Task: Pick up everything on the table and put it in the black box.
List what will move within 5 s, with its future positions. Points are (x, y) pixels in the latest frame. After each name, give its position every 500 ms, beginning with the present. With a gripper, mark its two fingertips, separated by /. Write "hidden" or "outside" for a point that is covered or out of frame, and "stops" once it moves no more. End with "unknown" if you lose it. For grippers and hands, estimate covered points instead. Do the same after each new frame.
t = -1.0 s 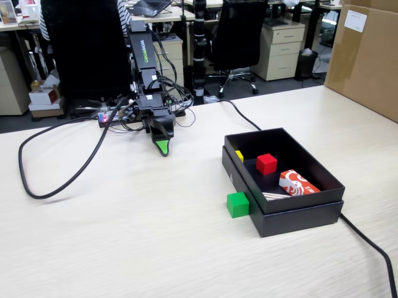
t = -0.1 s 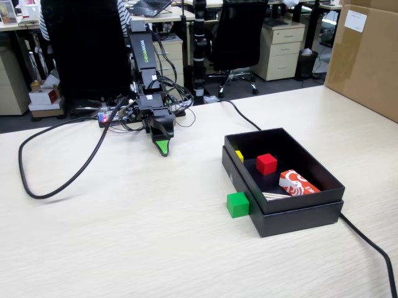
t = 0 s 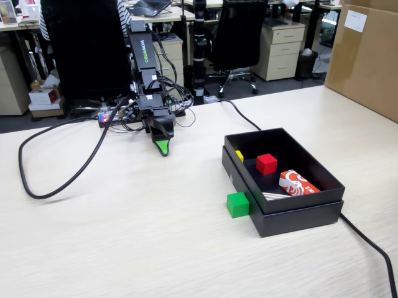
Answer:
green cube: (238, 205) (238, 205) (238, 205) (238, 205) (238, 205) (238, 205) (234, 195) (229, 180) (252, 123) (264, 163) (263, 175)
black gripper: (165, 155)/(169, 138) (165, 155)/(169, 138) (165, 153)/(170, 138) (175, 144)/(182, 134) (206, 144)/(211, 136) (223, 180)/(233, 183) (227, 188)/(235, 195) (224, 182)/(229, 189) (246, 131)/(254, 132) (259, 168)/(268, 173) (258, 169)/(276, 173)

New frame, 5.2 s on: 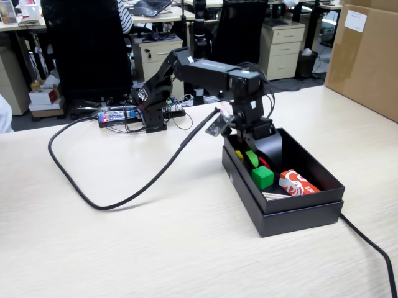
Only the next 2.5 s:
black gripper: (256, 167)/(278, 171) (205, 109)/(220, 86) (189, 127)/(199, 106) (173, 145)/(178, 126) (163, 156)/(165, 138) (163, 156)/(165, 138)

